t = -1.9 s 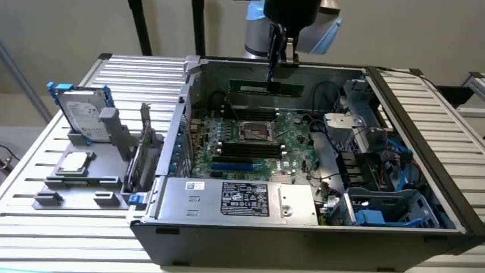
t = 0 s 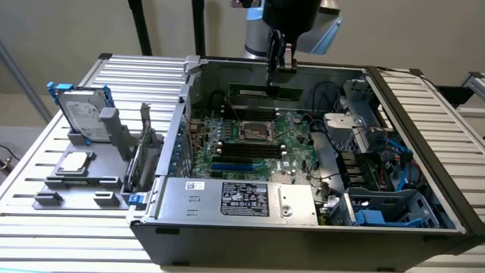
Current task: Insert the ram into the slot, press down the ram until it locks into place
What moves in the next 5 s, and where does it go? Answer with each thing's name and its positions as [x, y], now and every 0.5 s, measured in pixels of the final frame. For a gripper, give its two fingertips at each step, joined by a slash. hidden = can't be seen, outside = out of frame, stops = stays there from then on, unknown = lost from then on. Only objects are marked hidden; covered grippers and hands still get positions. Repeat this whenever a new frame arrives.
green RAM stick: [265, 93] [263, 96] [261, 100] [259, 103] [257, 107] [257, 111] [256, 114] [256, 118] [256, 122] [255, 126] [255, 129]
gripper: [269, 95]/[270, 96] [267, 99]/[268, 100] [265, 103]/[265, 104] [263, 107]/[263, 108] [262, 111]/[262, 112] [261, 115]/[261, 116] [260, 118]/[260, 119] [260, 122]/[260, 123] [259, 126]/[260, 127] [259, 130]/[259, 131] [258, 133]/[259, 134]

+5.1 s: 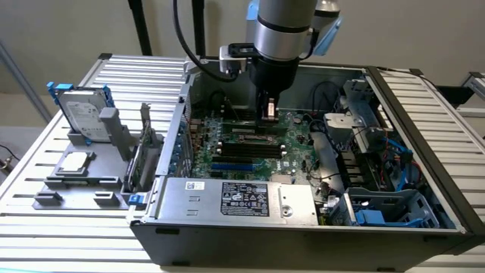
green RAM stick: [255, 130] [254, 133] [254, 137] [254, 139] [253, 141] [253, 143] stops
gripper: [258, 134]/[259, 135] [258, 137]/[258, 138] [258, 140]/[258, 141] [258, 143]/[258, 144] [258, 146]/[258, 147] stops

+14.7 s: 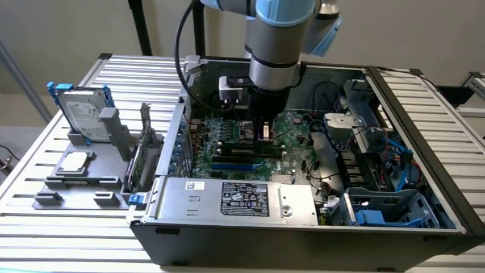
gripper: [256, 152]/[256, 155] [256, 148]/[257, 152] [256, 145]/[256, 149] [254, 144]/[255, 148] [254, 145]/[254, 145] [254, 145]/[254, 145] [254, 145]/[254, 145] [254, 146]/[254, 146] [254, 148]/[254, 148] [253, 150]/[253, 150] [253, 152]/[253, 152]

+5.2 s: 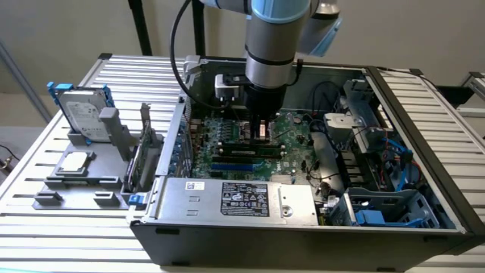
gripper: [253, 153]/[253, 153] [253, 150]/[253, 151] [254, 146]/[254, 146] [254, 142]/[254, 142] stops

